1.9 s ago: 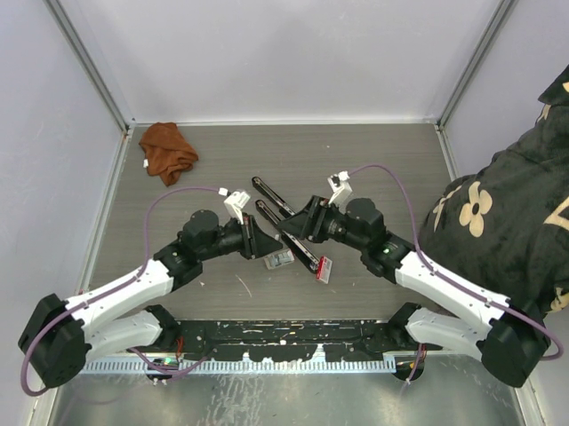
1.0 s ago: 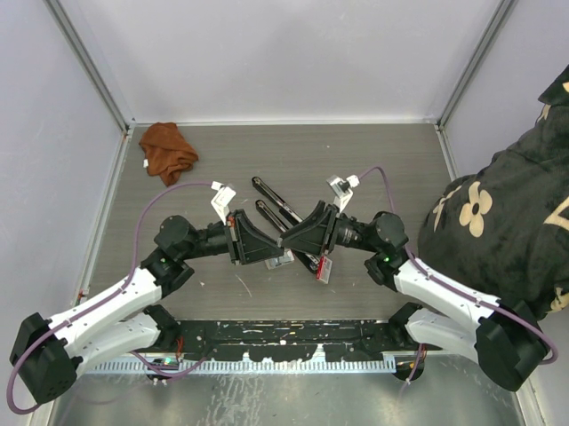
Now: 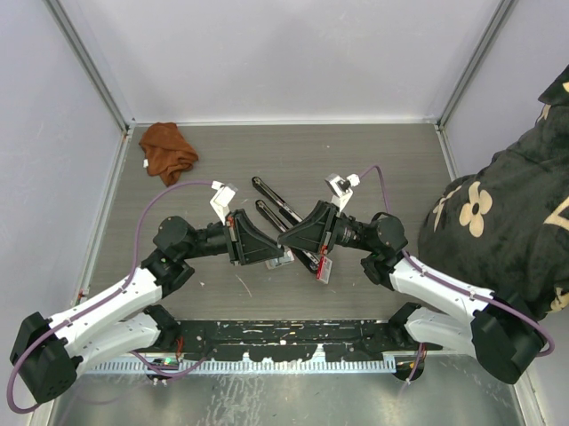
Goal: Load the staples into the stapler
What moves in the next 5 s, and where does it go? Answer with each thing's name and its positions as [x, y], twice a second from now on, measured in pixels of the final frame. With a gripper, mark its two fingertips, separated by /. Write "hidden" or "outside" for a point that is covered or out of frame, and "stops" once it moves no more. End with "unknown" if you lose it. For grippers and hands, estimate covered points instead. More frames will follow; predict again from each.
silver staple strip: [280, 245] [286, 228] [298, 226] hidden hidden hidden hidden hidden hidden hidden hidden
robot's left gripper: [284, 247]/[283, 250] [260, 229]/[265, 240] [236, 229]/[254, 231] [226, 229]/[249, 232] stops
robot's right gripper: [279, 239]/[278, 237] [286, 224]/[287, 222] [301, 228]/[305, 227] [305, 249]/[310, 246] [313, 253]/[317, 251] [312, 254]/[317, 252] [312, 254]/[316, 252] [311, 256]/[316, 253] [311, 258]/[316, 255] stops

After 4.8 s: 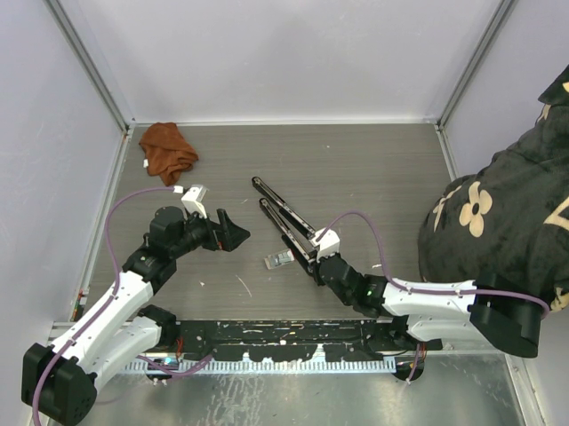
robot's left gripper: [226, 228]/[249, 232] [226, 228]/[249, 232] [226, 228]/[249, 232] [226, 228]/[249, 232] [226, 228]/[249, 232] [227, 229]/[249, 233] [227, 229]/[249, 233] [227, 229]/[249, 233] [226, 234]/[248, 233] [250, 258]/[265, 255] [254, 257]/[267, 254]
robot's right gripper: [310, 260]/[315, 258] [308, 266]/[323, 258] [309, 253]/[329, 247] [315, 264]/[332, 258] [318, 265]/[334, 260] [315, 258]/[331, 254] [313, 258]/[328, 254] [310, 255]/[325, 251] [303, 242]/[320, 237] [287, 261]/[298, 255] [273, 258]/[282, 254]

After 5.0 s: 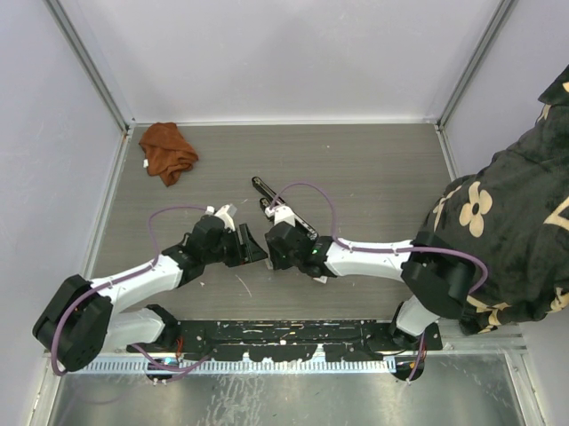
robot's left gripper: [254, 257]/[266, 254] [256, 259]/[266, 257] [259, 262]/[265, 261] [262, 262]/[264, 261] [262, 262]/[263, 262] [262, 262]/[263, 262] [262, 262]/[263, 262] [262, 261]/[263, 261] [260, 260]/[266, 259] [259, 258]/[268, 258] [289, 244]/[296, 250]
robot's right gripper: [272, 258]/[281, 254] [274, 258]/[282, 255] [280, 257]/[288, 253] [278, 254]/[286, 251] [272, 255]/[279, 252] [276, 256]/[283, 253] [283, 253]/[289, 251] [286, 249]/[292, 247] [291, 254]/[298, 251] [296, 255]/[303, 252] [314, 234]/[323, 233]

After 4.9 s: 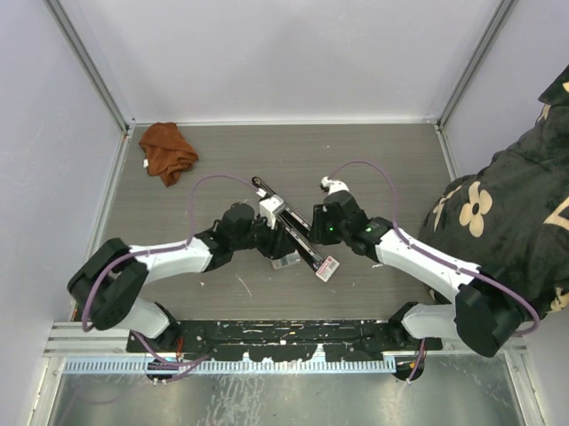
small open staple tray: [285, 259] [285, 259] [285, 260] [285, 261] [285, 261] [281, 266] [279, 269] stops
silver staple strip: [285, 259] hidden hidden hidden hidden hidden hidden hidden [276, 271] hidden hidden
robot's left gripper: [288, 242]/[295, 248] [296, 249]/[301, 254] [295, 255]/[299, 262] [295, 255]/[299, 260] [296, 255]/[298, 258] [292, 253]/[294, 256] [288, 265]/[291, 269] [287, 267]/[290, 271] [285, 251]/[289, 255] [282, 264]/[288, 272] [284, 264]/[291, 271]
robot's right gripper: [311, 235]/[319, 234] [323, 236]/[332, 236] [323, 235]/[332, 235] [321, 234]/[330, 234] [320, 233]/[328, 233] [316, 234]/[324, 234] [315, 240]/[323, 240] [315, 240]/[322, 240] [309, 237]/[317, 236] stops

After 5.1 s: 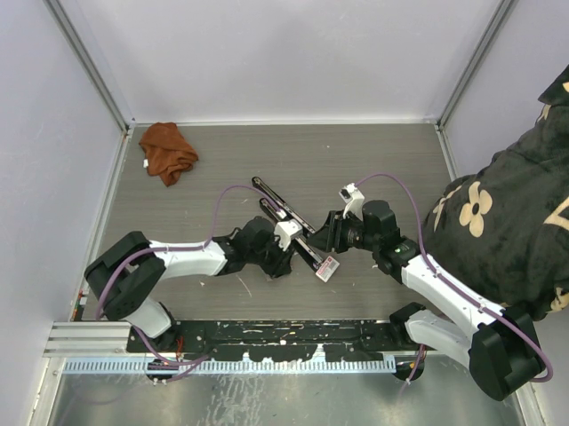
silver staple strip: hidden hidden [288, 249] [293, 246] [294, 244] hidden hidden [292, 244] [302, 240] [311, 238] [315, 237]
robot's left gripper: [286, 264]/[291, 271] [286, 267]/[289, 270] [284, 249]/[286, 252] [291, 245]/[292, 247] [294, 243]/[294, 245] [294, 244]/[294, 246] [293, 243]/[294, 245] [292, 238]/[295, 249] [258, 222]/[272, 231] [246, 227]/[265, 236] [245, 229]/[264, 238]
robot's right gripper: [308, 240]/[315, 239] [308, 240]/[316, 239] [305, 239]/[312, 237] [299, 243]/[303, 238] [297, 241]/[299, 235] [293, 243]/[293, 239] [294, 240]/[294, 238] [294, 239]/[294, 237] [301, 229]/[303, 227] [312, 229]/[316, 228] [320, 226]/[324, 225]

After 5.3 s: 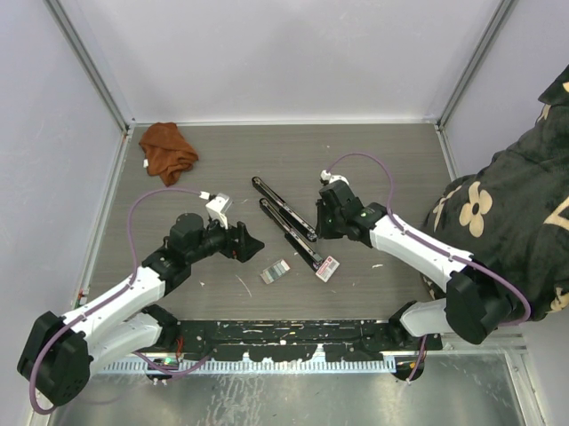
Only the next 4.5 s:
silver staple strip: [317, 236] [305, 238] [299, 240] stops
robot's right gripper: [317, 232]/[321, 232] [298, 226]/[302, 225] [297, 229]/[301, 229] [300, 232]/[304, 231] [301, 233]/[305, 232] [301, 233]/[305, 232] [302, 234]/[306, 233] [303, 235]/[307, 234] stops

